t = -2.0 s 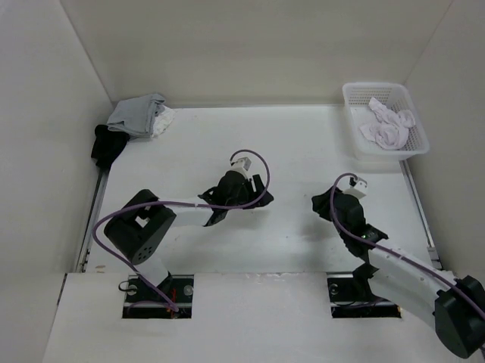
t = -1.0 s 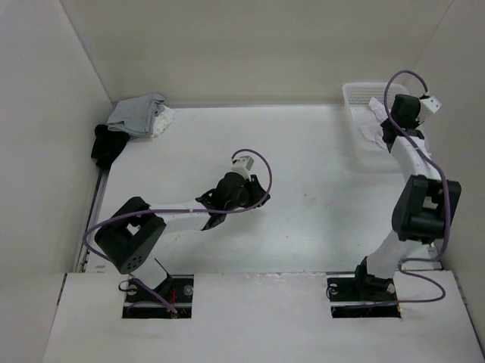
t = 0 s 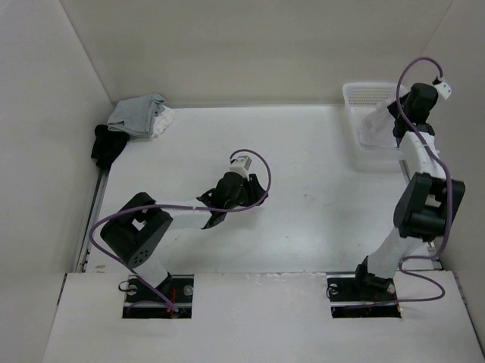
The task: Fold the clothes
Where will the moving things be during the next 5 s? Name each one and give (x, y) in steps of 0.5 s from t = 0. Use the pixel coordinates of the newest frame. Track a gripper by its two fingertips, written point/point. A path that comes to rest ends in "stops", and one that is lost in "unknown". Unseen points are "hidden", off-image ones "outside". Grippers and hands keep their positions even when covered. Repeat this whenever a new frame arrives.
white tank top: (383, 121) (300, 131) (269, 197) (268, 200) (268, 200) (267, 199) (250, 183) (234, 201) (262, 203) stops
robot's left gripper: (260, 193)/(267, 194) (227, 176)/(234, 174) (206, 189)/(213, 185) (243, 207)/(252, 207) (233, 212)/(244, 212) (241, 211)/(243, 211) (213, 158)/(215, 157) (158, 121)/(160, 121) (220, 79)/(223, 78) (224, 144)/(232, 142) (212, 210)/(223, 207)
robot's right gripper: (396, 99)/(396, 99) (349, 67)/(349, 67) (295, 170)/(298, 172) (303, 217)/(309, 219) (303, 232)/(310, 235) (296, 231)/(296, 231) (304, 178)/(304, 178) (297, 179)/(297, 179) (295, 148)/(295, 148) (290, 179)/(291, 179) (286, 212)/(293, 213)

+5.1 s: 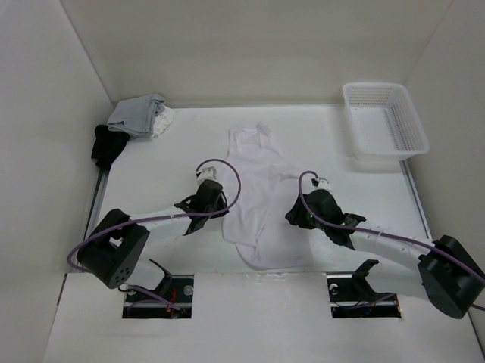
white tank top: (262, 201) (249, 210) (238, 216) (237, 216) (242, 208) (253, 201) (258, 198) (256, 198) (248, 194) (241, 188) (236, 186)
robot's left gripper: (225, 206)/(226, 205) (225, 179)/(227, 178) (211, 155)/(214, 154) (202, 180)/(212, 176) (192, 208)/(201, 204) (206, 199)/(211, 197) (211, 217)/(219, 214) (216, 210)/(218, 209) (199, 197)/(201, 196) (199, 158)/(201, 157) (185, 140)/(187, 138)
robot's right gripper: (287, 215)/(294, 217) (283, 210)/(287, 211) (276, 205)/(284, 206) (276, 215)/(284, 215) (294, 183)/(294, 183) (305, 206)/(313, 209) (309, 222)/(316, 224) (307, 214)/(307, 214) (320, 173)/(320, 173) (317, 205)/(317, 205) (291, 197)/(291, 197)

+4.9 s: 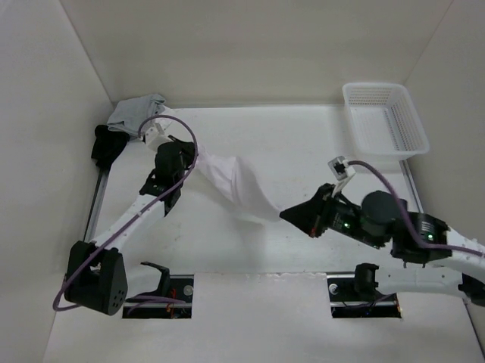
white tank top: (235, 184) (237, 194) (240, 204) (241, 208) (241, 206) (246, 189) (258, 165) (246, 163) (246, 106) (250, 126) (251, 188)
robot's left gripper: (191, 144)/(192, 143) (198, 143)/(200, 142) (200, 170)/(202, 169) (212, 242)/(219, 240) (219, 240)/(222, 239) (203, 157)/(205, 157) (153, 101)/(154, 100) (180, 102)/(182, 101) (163, 37)/(165, 36) (186, 170)/(187, 169) (188, 211)/(190, 210)
robot's right gripper: (281, 209)/(281, 209) (307, 208)/(307, 208) (302, 203)/(302, 203) (300, 202)/(300, 202) (300, 203)/(300, 203) (308, 173)/(308, 173) (367, 128)/(367, 128) (298, 109)/(298, 109) (324, 36)/(324, 36) (294, 198)/(294, 198) (286, 255)/(286, 255)

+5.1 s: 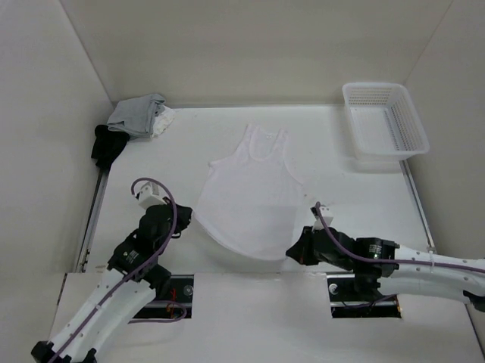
white tank top: (252, 198) (254, 183) (256, 167) (257, 161) (256, 163) (255, 164) (253, 166) (252, 167) (248, 173) (254, 222) (250, 207)
robot's left gripper: (189, 209)/(190, 208) (212, 117)/(214, 116) (200, 155)/(207, 150) (198, 182)/(204, 176) (206, 177)/(207, 176) (204, 192)/(205, 191) (204, 193)/(205, 191) (204, 193)/(205, 192) (195, 172)/(197, 171) (180, 172)/(182, 171) (194, 166)/(195, 165)
robot's right gripper: (287, 251)/(287, 251) (304, 147)/(304, 147) (299, 156)/(304, 159) (292, 200)/(295, 201) (292, 199)/(298, 203) (292, 199)/(296, 203) (298, 201)/(300, 204) (299, 198)/(299, 198) (302, 191)/(302, 191) (330, 197)/(330, 197) (307, 172)/(307, 172)

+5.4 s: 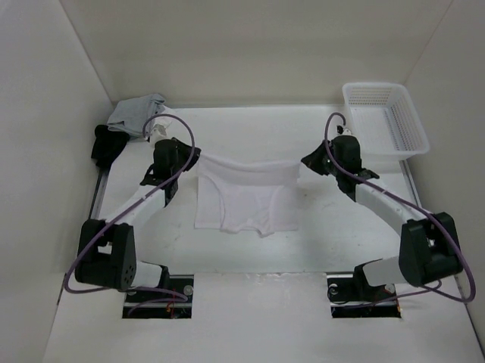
white tank top: (247, 194) (246, 208) (246, 209) (246, 209) (258, 209) (264, 209) (258, 209) stops
robot's left gripper: (198, 150)/(199, 149) (188, 193)/(189, 192) (184, 213)/(187, 210) (205, 210)/(207, 208) (217, 203)/(220, 201) (228, 199)/(232, 197) (212, 192)/(215, 190) (220, 203)/(225, 201) (238, 218)/(241, 217) (237, 224)/(241, 222) (214, 202)/(223, 198)
robot's right gripper: (303, 160)/(303, 160) (303, 203)/(303, 203) (299, 218)/(303, 220) (292, 211)/(298, 215) (302, 204)/(302, 204) (286, 187)/(286, 187) (232, 209)/(238, 208) (259, 197)/(259, 197) (238, 199)/(238, 199) (234, 191)/(234, 191) (251, 161)/(256, 163)

